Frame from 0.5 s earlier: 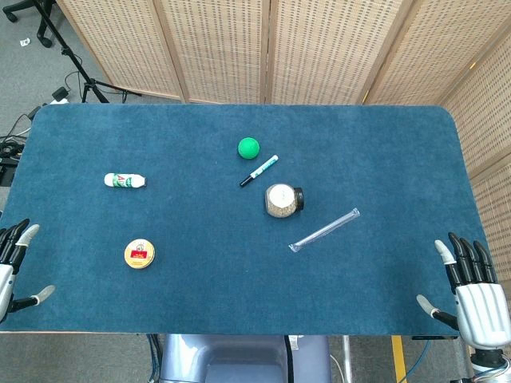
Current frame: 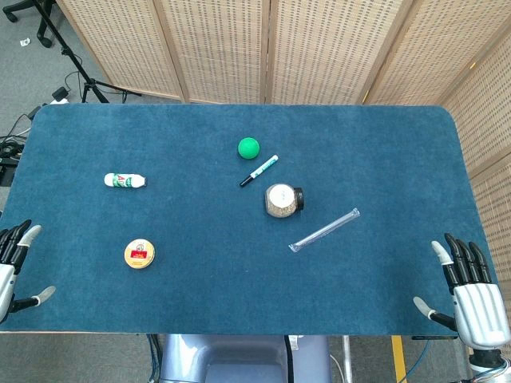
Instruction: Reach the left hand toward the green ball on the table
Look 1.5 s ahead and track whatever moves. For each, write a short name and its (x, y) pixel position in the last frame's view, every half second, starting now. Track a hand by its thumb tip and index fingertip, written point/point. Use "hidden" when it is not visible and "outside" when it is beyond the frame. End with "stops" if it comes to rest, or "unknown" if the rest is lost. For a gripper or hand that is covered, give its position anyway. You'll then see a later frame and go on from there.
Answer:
left robot hand: (54, 287)/(41, 227) (62, 243)/(67, 203) (139, 194)/(153, 163) (195, 171)/(207, 146)
right robot hand: (414, 298)/(433, 242) (413, 295)/(430, 239) (423, 286)/(445, 230) (440, 277)/(467, 222)

